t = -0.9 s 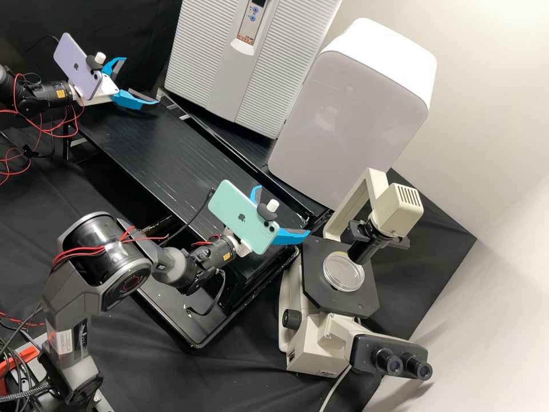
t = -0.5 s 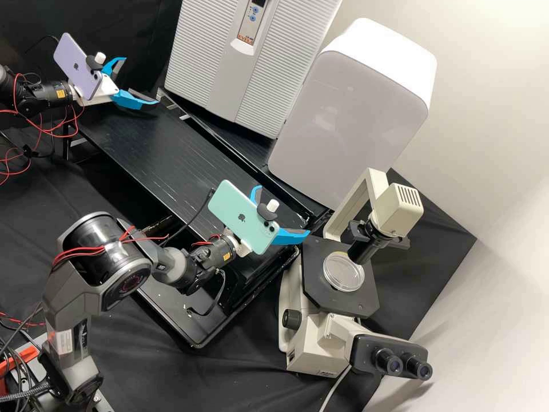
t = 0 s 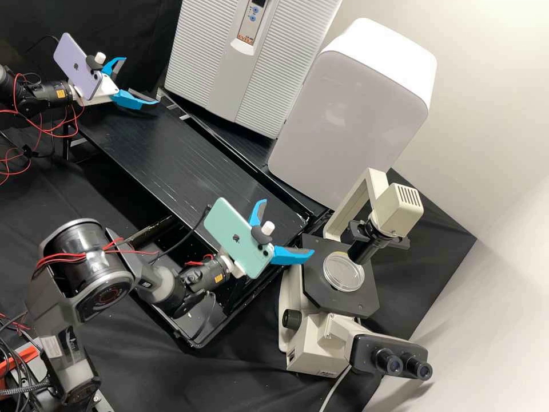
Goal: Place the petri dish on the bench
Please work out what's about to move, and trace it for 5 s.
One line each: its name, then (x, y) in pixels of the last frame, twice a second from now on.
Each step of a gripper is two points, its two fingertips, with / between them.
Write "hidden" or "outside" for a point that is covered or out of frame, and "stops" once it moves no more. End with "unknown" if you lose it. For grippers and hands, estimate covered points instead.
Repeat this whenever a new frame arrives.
right gripper: (267, 200)/(314, 251) (299, 240)/(339, 303) (316, 245)/(355, 306) (322, 239)/(362, 298) (325, 247)/(366, 307) (329, 250)/(371, 311) (326, 237)/(370, 296) (325, 236)/(369, 293) (326, 237)/(369, 294) (329, 239)/(370, 294) (332, 240)/(371, 292)

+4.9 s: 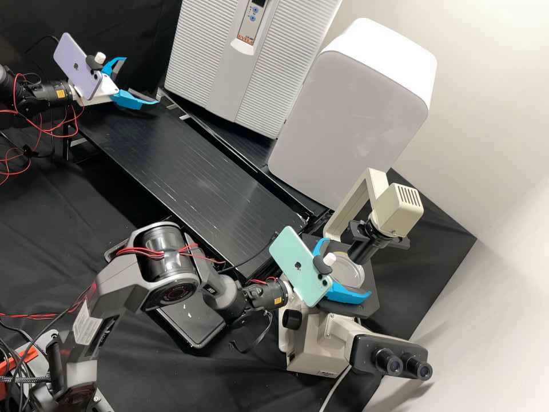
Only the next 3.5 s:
clear petri dish: (344, 271) (345, 271) (333, 269) (307, 246) (268, 214) (249, 214) (245, 217) (245, 218)
right gripper: (331, 239)/(371, 293) (336, 244)/(371, 289) (326, 241)/(359, 287) (299, 219)/(335, 263) (255, 188)/(297, 225) (235, 190)/(277, 222) (231, 194)/(274, 227) (230, 196)/(279, 233)

